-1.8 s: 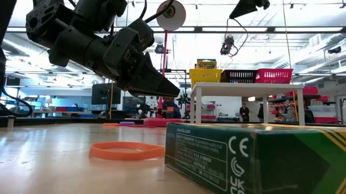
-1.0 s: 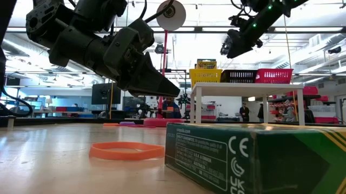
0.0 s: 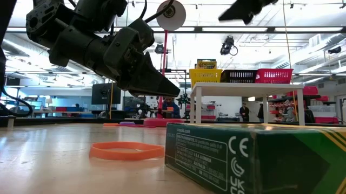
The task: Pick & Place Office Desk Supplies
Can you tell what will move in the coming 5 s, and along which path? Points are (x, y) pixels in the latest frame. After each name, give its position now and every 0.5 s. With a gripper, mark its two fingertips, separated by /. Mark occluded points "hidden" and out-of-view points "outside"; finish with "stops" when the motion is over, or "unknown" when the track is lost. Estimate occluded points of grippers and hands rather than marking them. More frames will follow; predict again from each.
orange rubber band: (111, 124) (111, 124) (111, 124) (111, 124) (111, 124) (110, 122) (129, 110) (174, 80) (193, 74) (195, 69) (209, 60)
robot's left gripper: (178, 94)/(178, 93) (180, 90)/(181, 88) (191, 65)/(192, 61) (133, 83)/(133, 83) (107, 116)/(111, 116) (106, 125)/(108, 126) (124, 106)/(124, 106) (179, 67)/(179, 67) (196, 59)/(196, 59) (196, 57)/(196, 56) (184, 62)/(186, 56)
robot's right gripper: (219, 21)/(219, 21) (220, 23)/(220, 23) (254, 51)/(254, 51) (264, 70)/(264, 70) (263, 64)/(263, 65) (263, 63)/(262, 63) (264, 67)/(263, 67) (258, 59)/(256, 61) (224, 57)/(222, 61) (195, 65)/(196, 65) (202, 66)/(202, 66)

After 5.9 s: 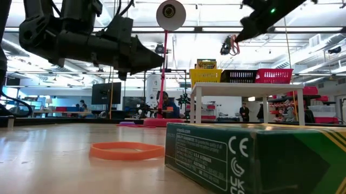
orange rubber band: (235, 45) (234, 58) (237, 72) (242, 70) (238, 71) hidden hidden hidden hidden hidden hidden
robot's left gripper: (162, 64)/(164, 60) (162, 69)/(164, 65) (162, 70)/(164, 66) (162, 72)/(164, 69) (163, 72)/(164, 68) (163, 71)/(165, 67) (163, 70)/(163, 68) (158, 76)/(158, 75) (158, 78)/(158, 78) (158, 79)/(158, 78) (157, 82)/(157, 81)
robot's right gripper: (235, 41)/(235, 41) (233, 73)/(234, 73) (235, 68)/(241, 67) (240, 67)/(247, 69) (241, 68)/(247, 71) (241, 71)/(244, 72) (249, 56)/(249, 56) (256, 97)/(255, 98) (250, 130)/(252, 128) (252, 130)/(252, 130) (248, 87)/(248, 87)

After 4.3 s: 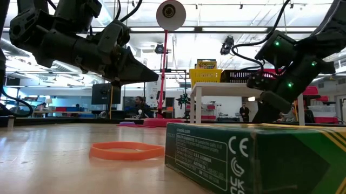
thin black elastic loop: hidden (256, 106) (252, 91) (245, 68) hidden hidden hidden hidden hidden hidden hidden
robot's left gripper: (158, 79)/(158, 78) (157, 81)/(157, 81) (157, 82)/(157, 81) (157, 81)/(157, 81) (156, 81)/(156, 80) (156, 82)/(156, 81) (159, 86)/(159, 86) (159, 88)/(159, 88) (127, 109)/(129, 109) (124, 116)/(129, 117) (138, 113)/(141, 114)
robot's right gripper: (251, 133)/(252, 132) (252, 109)/(252, 109) (240, 46)/(240, 46) (239, 30)/(239, 30) (233, 54)/(233, 54) (236, 52)/(240, 52) (251, 53)/(251, 53) (282, 80)/(282, 80) (272, 80)/(271, 80) (264, 76)/(264, 77) (229, 114)/(235, 117)

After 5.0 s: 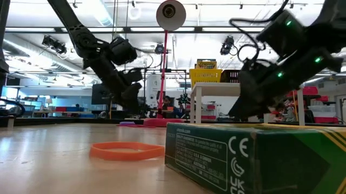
small paper clip: hidden hidden hidden (242, 67) (252, 66) (265, 64) hidden hidden hidden hidden hidden
robot's left gripper: (138, 113)/(141, 114) (151, 81)/(151, 81) (152, 81)/(152, 81) (152, 81)/(152, 81) (152, 80)/(152, 80) (153, 80)/(152, 79) (152, 78)/(152, 78) (150, 78)/(150, 78) stops
robot's right gripper: (229, 114)/(235, 117) (216, 121)/(227, 125) (216, 129)/(221, 130) (232, 105)/(233, 105) (260, 33)/(261, 34) (267, 63)/(268, 63) (265, 69)/(272, 68) (264, 42)/(264, 42) (259, 14)/(259, 14) (299, 53)/(299, 53) (254, 63)/(261, 75)

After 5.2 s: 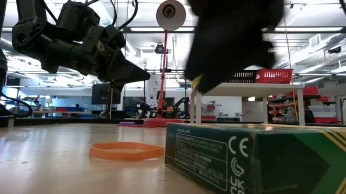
orange rubber band: (128, 151) (128, 151) (126, 151) (128, 150) (133, 149) (137, 147) (136, 150) (136, 149) (161, 120) (203, 72) (234, 51)
robot's right gripper: (192, 76)/(203, 88) (153, 138)/(165, 140) (159, 142)/(159, 142) (153, 73)/(156, 76) (139, 141)/(151, 143) (161, 144)/(162, 144) (162, 112)/(167, 115) (154, 146)/(162, 148) (171, 144)/(171, 144) (204, 68)/(204, 68) (239, 46)/(239, 46)

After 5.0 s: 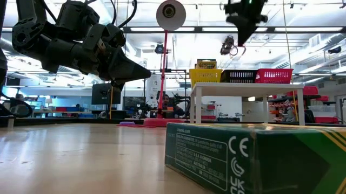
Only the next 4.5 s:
orange rubber band: (234, 51) (240, 71) hidden hidden hidden hidden hidden hidden hidden hidden
green and yellow crayon box: (265, 161) (265, 161) (265, 161) (265, 161) (265, 161) (265, 161) (263, 161) (259, 154) (250, 116) (244, 93)
robot's left gripper: (151, 75)/(151, 75) (151, 75)/(150, 75) (151, 75)/(150, 75) (151, 74)/(151, 73) (150, 76)/(150, 76) (152, 63)/(152, 63) (140, 48)/(140, 48) (140, 49)/(139, 48) (140, 50)/(140, 49) (145, 70)/(143, 62)
robot's right gripper: (239, 46)/(239, 46) (240, 65)/(241, 65) (233, 63)/(235, 63) (238, 51)/(239, 52) (234, 32)/(234, 32) (250, 57)/(250, 58) (284, 75)/(287, 98) (288, 127)/(291, 137) (291, 98)/(291, 98) (242, 59)/(242, 59)

